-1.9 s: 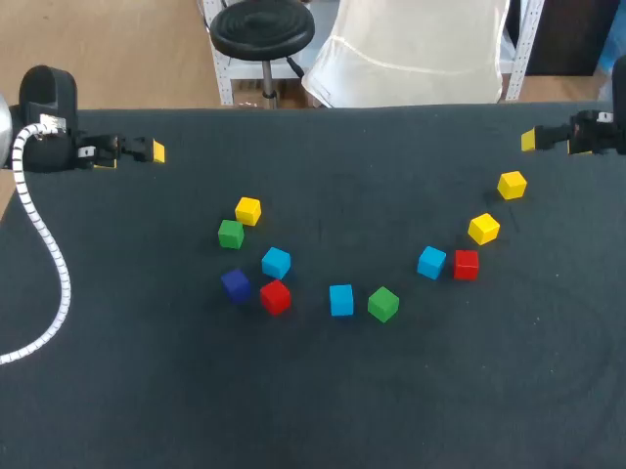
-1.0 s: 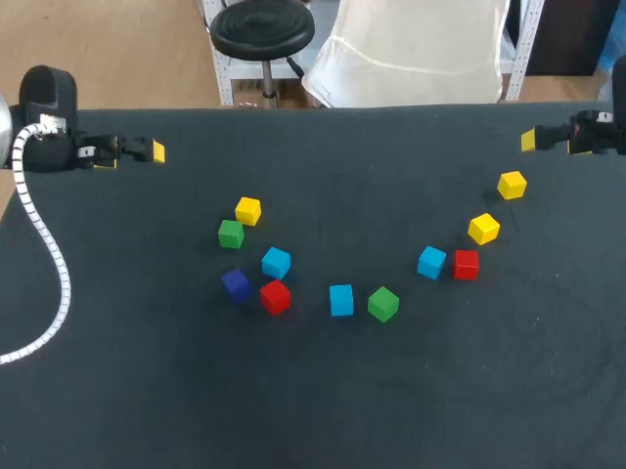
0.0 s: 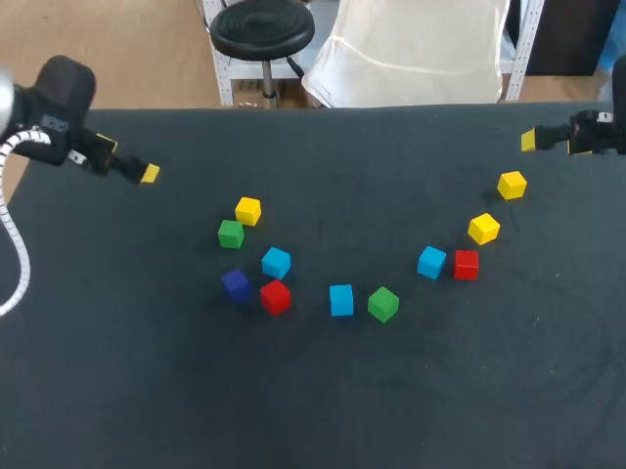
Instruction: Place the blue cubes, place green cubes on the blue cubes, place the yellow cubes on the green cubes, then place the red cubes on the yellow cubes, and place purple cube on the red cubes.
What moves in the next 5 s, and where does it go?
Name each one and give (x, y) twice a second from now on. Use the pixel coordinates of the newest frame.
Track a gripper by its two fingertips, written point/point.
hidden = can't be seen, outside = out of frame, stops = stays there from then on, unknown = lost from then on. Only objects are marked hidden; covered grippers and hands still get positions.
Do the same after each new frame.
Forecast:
robot's left gripper: (113, 150)/(152, 173) (137, 144)/(154, 185) (144, 133)/(153, 176) (163, 145)/(157, 192) (166, 142)/(155, 186) stops
robot's right gripper: (526, 146)/(570, 149) (526, 146)/(570, 149) (526, 146)/(570, 149) (526, 146)/(570, 149) (526, 146)/(570, 149) (526, 146)/(570, 149) (522, 156)/(565, 153) (540, 168)/(570, 141) (540, 169)/(545, 129) (477, 173)/(461, 124) (389, 204)/(381, 151)

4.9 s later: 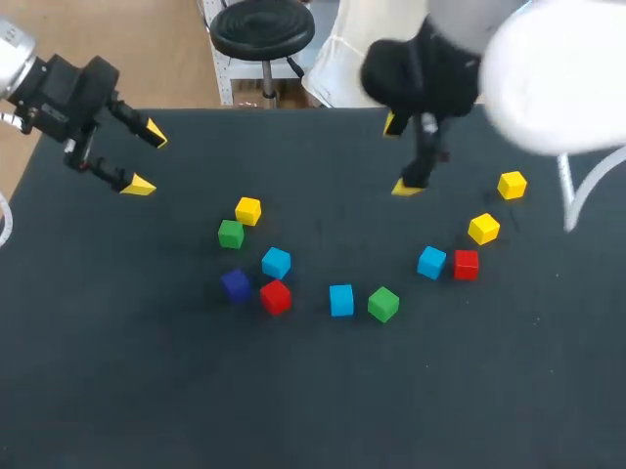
light blue cube: (341, 300) (341, 300) (341, 300) (341, 300) (341, 300) (341, 300) (341, 300) (341, 300) (343, 289) (348, 260) (351, 240)
robot's right gripper: (401, 190)/(392, 136) (378, 209)/(373, 159) (377, 207)/(371, 160) (372, 280)/(362, 229) (363, 321)/(353, 270) (347, 329)/(344, 278) (352, 329)/(349, 279) (352, 318)/(349, 278) (347, 303)/(346, 286) (352, 262)/(352, 245) (359, 245)/(359, 229)

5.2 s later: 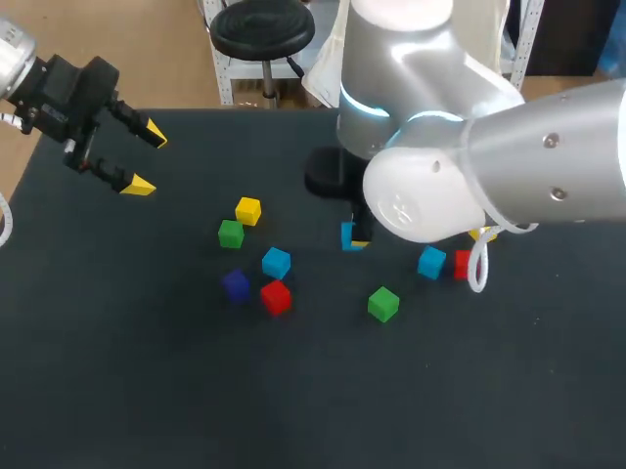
robot's right gripper: (360, 243)/(359, 228) (360, 241)/(360, 226) (360, 238)/(360, 223) (359, 240)/(359, 225) (358, 238)/(358, 224) (358, 239)/(358, 224) (358, 244)/(358, 216) (382, 235)/(392, 193) (413, 256)/(427, 212) (428, 280)/(446, 237) (430, 287)/(451, 246)

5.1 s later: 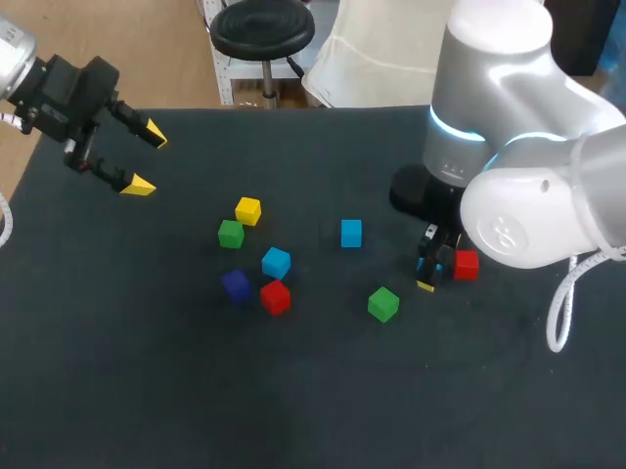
light blue cube: (431, 263) (431, 264) (422, 246) (395, 234) (386, 233) (382, 233) stops
robot's right gripper: (430, 287)/(451, 247) (435, 274)/(444, 258) (428, 259)/(431, 244) (402, 238)/(399, 223) (390, 241)/(388, 226) (387, 240)/(385, 225) (387, 241)/(384, 226) (387, 242)/(385, 227) (387, 242)/(385, 227) (387, 245)/(384, 224) (391, 247)/(388, 205)

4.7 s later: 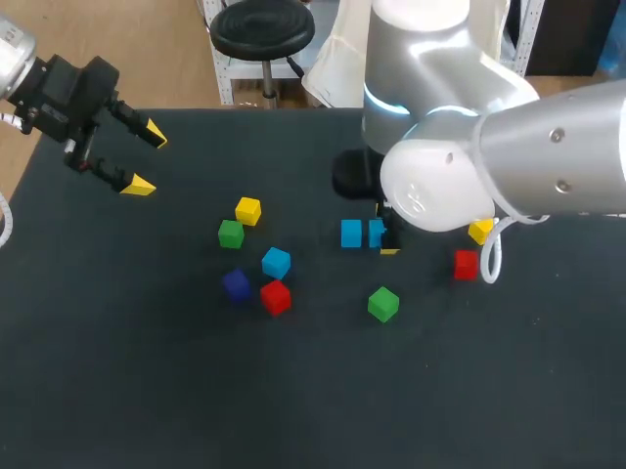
robot's left gripper: (162, 144)/(151, 188) (162, 144)/(151, 188) (162, 144)/(151, 188) (162, 144)/(151, 188) (162, 144)/(151, 188) (194, 151)/(166, 200) (221, 158)/(178, 202) (222, 166)/(177, 208) (285, 200)/(243, 240) (290, 222)/(255, 263) (295, 238)/(260, 278)
robot's right gripper: (388, 250)/(384, 218) (407, 233)/(405, 192) (470, 228)/(461, 187) (496, 236)/(490, 194) (506, 237)/(500, 194) stops

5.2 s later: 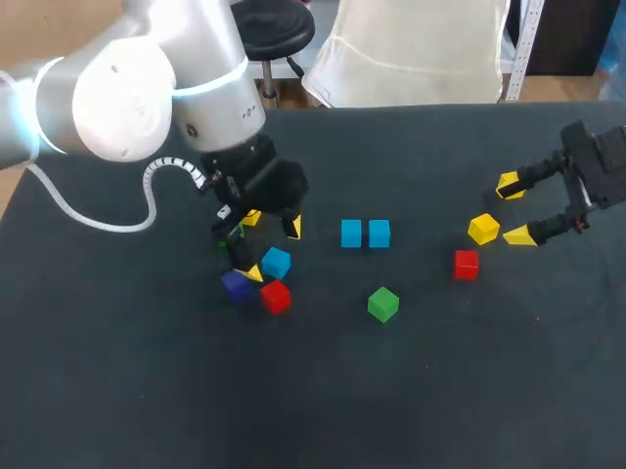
light blue cube: (276, 263) (276, 263) (276, 263) (276, 263) (276, 264) (293, 250) (305, 244) (315, 238) (318, 236) (321, 233) (322, 233)
robot's left gripper: (294, 238)/(259, 277) (291, 236)/(255, 275) (294, 244)/(259, 280) (293, 242)/(258, 278) (282, 256)/(269, 269) (297, 241)/(288, 254) (305, 233)/(301, 248) (316, 228)/(313, 242) (323, 224)/(321, 238) stops

